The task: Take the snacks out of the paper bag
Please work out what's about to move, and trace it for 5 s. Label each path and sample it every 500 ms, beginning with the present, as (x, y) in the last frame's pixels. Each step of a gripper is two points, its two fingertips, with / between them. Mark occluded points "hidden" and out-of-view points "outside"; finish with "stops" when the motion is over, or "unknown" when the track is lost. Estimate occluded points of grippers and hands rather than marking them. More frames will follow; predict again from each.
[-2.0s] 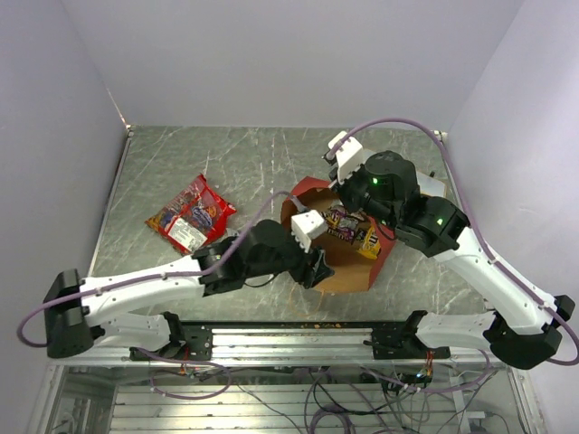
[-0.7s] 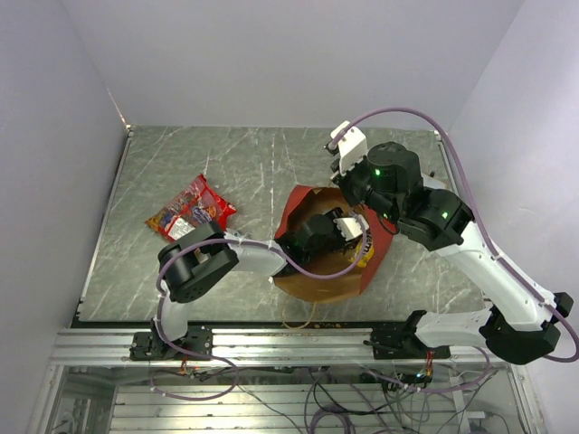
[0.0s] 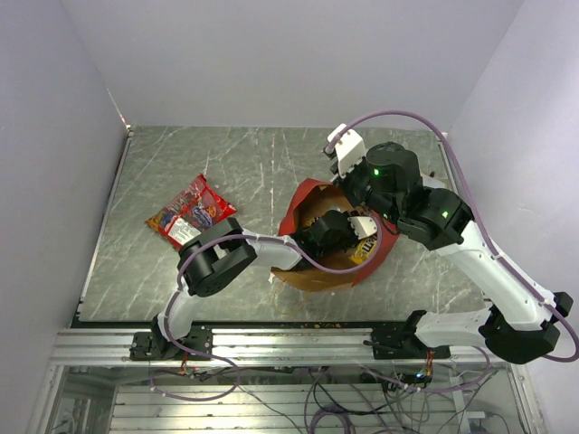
red paper bag: (335, 235) (336, 246) (337, 243) (337, 241) (337, 241) (337, 241) (337, 241) (337, 243) (337, 244) (336, 247) (336, 249)
purple M&M's packet: hidden hidden (337, 238) (314, 224) (248, 248) (223, 263) (230, 266) (230, 266) (225, 269) stops
crumpled yellow M&M's packet: (318, 225) hidden (313, 245) stops
robot's left gripper: (357, 222)/(360, 228) (354, 222)/(354, 222) (350, 238)/(350, 238) (322, 216)/(322, 216) (233, 217)/(233, 217) (222, 258)/(222, 258) (217, 252)/(217, 252) (221, 263)/(221, 245) (212, 265)/(214, 235) (210, 221)/(219, 194) (297, 189)/(312, 178)
robot's right gripper: (339, 175)/(339, 175) (347, 172)/(347, 171) (353, 168)/(353, 168) (352, 163)/(352, 163) (358, 165)/(358, 165) (353, 169)/(354, 169) (353, 170)/(354, 170) (352, 170)/(352, 170) (348, 171)/(348, 171) (346, 170)/(346, 170) (344, 169)/(344, 169)

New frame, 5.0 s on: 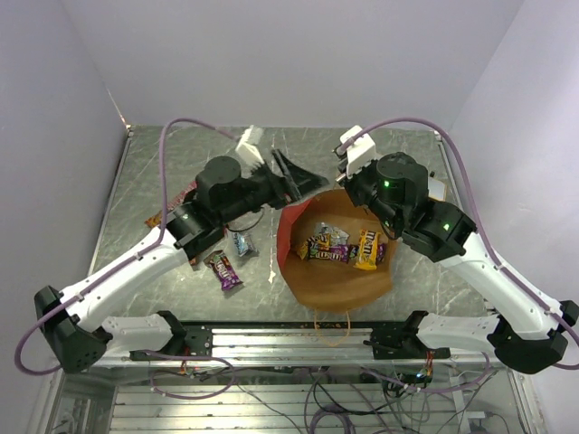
red paper bag: (336, 250) (335, 250) (334, 251) (333, 251) (332, 249) (331, 247) (335, 246) (334, 246) (332, 249) (337, 246) (343, 228)
purple M&M's packet: (328, 252) hidden (324, 251) hidden hidden hidden hidden hidden (318, 261) hidden hidden
crumpled yellow M&M's packet: (313, 246) hidden (313, 244) (313, 243) hidden (313, 236) (314, 233) hidden hidden hidden hidden
yellow M&M's packet: (367, 250) (367, 250) (366, 250) (365, 250) (364, 250) (364, 248) (366, 240) (364, 244) (357, 257) hidden hidden
silver snack packet: (332, 235) (328, 235) (327, 235) (327, 235) (327, 234) (327, 229) (329, 224) (327, 227) hidden hidden (338, 216)
dark brown-purple M&M's packet: (367, 252) (367, 252) (366, 251) hidden hidden hidden (367, 238) hidden (356, 261) hidden hidden
robot's left gripper: (310, 188)/(326, 182) (350, 240)/(370, 263) (347, 254)/(355, 280) (338, 257)/(340, 273) (334, 252)/(335, 262) (331, 248)/(332, 261) (333, 246)/(334, 254) (336, 247)/(336, 247) (344, 244)/(346, 251) (341, 241)/(347, 260) (355, 248)/(362, 270)
robot's right gripper: (344, 169)/(344, 169) (346, 168)/(346, 168) (349, 169)/(349, 169) (348, 170)/(348, 170) (347, 169)/(347, 169) (345, 168)/(346, 168) (348, 171)/(348, 170) (349, 167)/(349, 167) (351, 164)/(351, 164) (353, 163)/(353, 163) (385, 138)/(385, 138)

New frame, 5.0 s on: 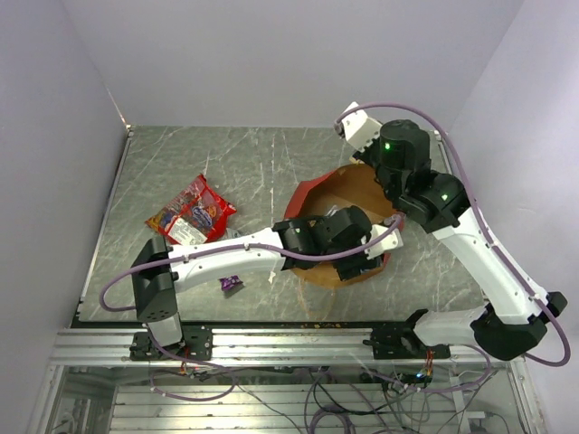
red paper bag: (344, 226) (339, 235) (338, 235) (340, 239) (342, 248) (342, 250) (343, 249) (346, 253) (348, 255) (344, 246) (341, 234)
purple M&M's packet: hidden (351, 226) (349, 228) (349, 231) hidden hidden hidden (344, 257) (337, 259) (320, 245) (257, 201)
crumpled yellow M&M's packet: hidden (332, 216) (333, 217) (332, 219) hidden hidden hidden hidden hidden hidden (318, 231)
silver snack packet: (338, 216) (360, 220) (356, 219) (353, 221) (340, 224) (337, 224) hidden hidden hidden hidden (339, 227)
robot's left gripper: (354, 248)/(361, 270) (333, 257)/(345, 286) (329, 258)/(335, 279) (344, 248)/(347, 257) (355, 233)/(359, 249) (350, 235)/(353, 252) (349, 246)/(350, 247) (353, 244)/(354, 245) (351, 263)/(351, 263) (338, 234)/(338, 234) (266, 174)/(266, 174)
robot's right gripper: (386, 137)/(386, 137) (344, 178)/(345, 178) (349, 183)/(349, 183) (351, 178)/(352, 178) (354, 179)/(355, 179) (354, 179)/(355, 178) (356, 176)/(356, 176) (358, 171)/(358, 171) (363, 172)/(363, 172) (374, 168)/(374, 168) (385, 164)/(385, 164)

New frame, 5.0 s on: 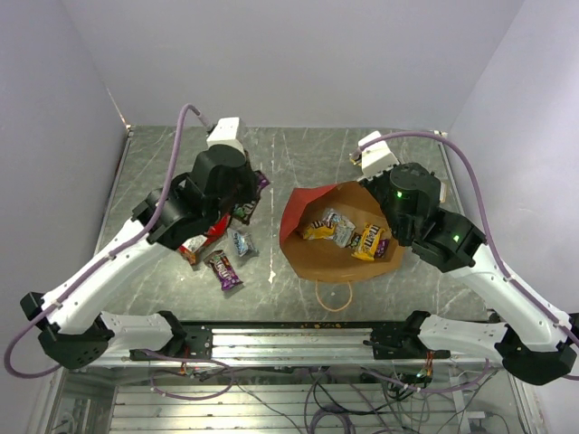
red paper bag: (341, 232) (343, 239) (346, 246) (350, 242) (358, 233) (349, 236) stops
purple M&M's packet: (251, 197) (224, 262) (222, 260) (233, 255) (232, 259) (232, 259) (232, 259) (232, 259) (232, 259) (232, 259) hidden
crumpled yellow M&M's packet: (318, 231) (318, 242) (318, 249) (323, 245) (331, 239) hidden hidden (334, 218) (333, 216) (329, 219) (328, 222)
silver snack packet: (339, 227) (335, 235) (333, 241) (339, 239) (347, 233) hidden hidden hidden (356, 212) stops
robot's left gripper: (256, 177)/(256, 177) (223, 248)/(223, 248) (218, 252)/(218, 252) (210, 261)/(226, 240) (212, 258)/(233, 236) (220, 249)/(243, 229) (262, 231)/(282, 226) (327, 272)/(339, 285) (339, 243)/(346, 252) (335, 220)/(351, 236) (330, 221)/(342, 233)
robot's right gripper: (385, 164)/(385, 164) (382, 167)/(382, 167) (383, 173)/(383, 172) (386, 169)/(387, 169) (404, 134)/(404, 133) (362, 173)/(362, 173) (347, 202)/(347, 202) (352, 191)/(352, 191) (349, 180)/(350, 180) (353, 179)/(353, 179) (356, 178)/(356, 178)

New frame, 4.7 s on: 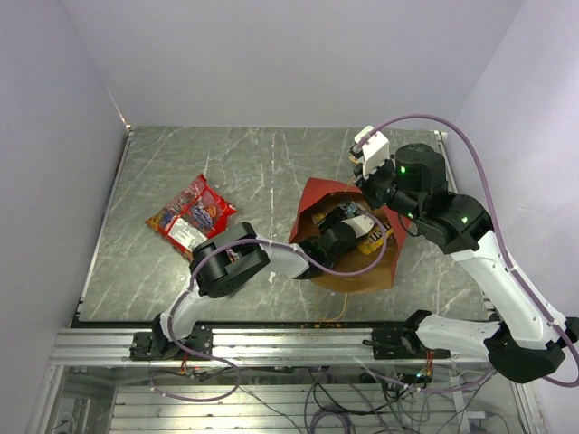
crumpled yellow M&M's packet: (327, 222) (328, 222) hidden (302, 264) (264, 263) (214, 268) (204, 282) (211, 287) stops
robot's left gripper: (334, 216)/(350, 231) (334, 223)/(339, 228) (348, 235)/(348, 235) (339, 263)/(339, 263) (253, 241)/(253, 241) (210, 257)/(210, 257) (200, 269)/(200, 269) (197, 276)/(201, 249) (189, 220)/(202, 190) (238, 177)/(255, 165) (333, 256)/(357, 274)

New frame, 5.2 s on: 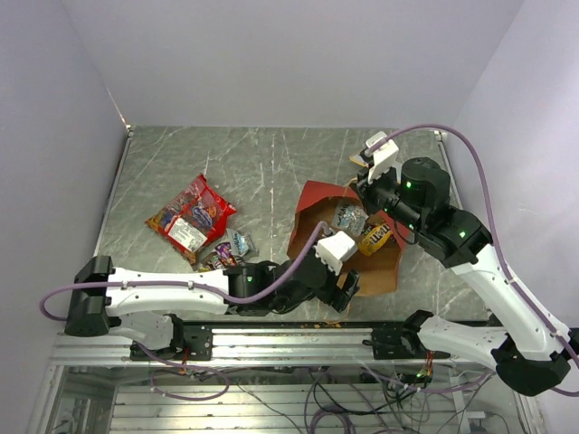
yellow M&M's packet: (375, 239) (375, 238) (375, 237) (374, 238) hidden hidden (375, 251) (364, 271) (349, 271) (331, 244) (219, 167)
silver snack packet: (350, 218) (349, 218) (349, 218) (348, 221) (348, 221) (349, 222) (348, 225) (347, 226) hidden (348, 232) (347, 231)
robot's left gripper: (335, 263)/(358, 285) (342, 262)/(360, 282) (353, 248)/(366, 259) (363, 254)/(374, 262) (362, 244)/(381, 255) (369, 245)/(373, 247) (371, 250)/(372, 251) (354, 273)/(355, 274) (337, 274)/(338, 275) (318, 248)/(319, 249) (204, 180)/(206, 179)
robot's right gripper: (351, 182)/(351, 182) (351, 182)/(351, 181) (352, 180)/(352, 180) (354, 184)/(354, 184) (358, 188)/(358, 188) (362, 189)/(362, 189) (360, 193)/(360, 192) (364, 190)/(364, 189) (370, 193)/(370, 193) stops

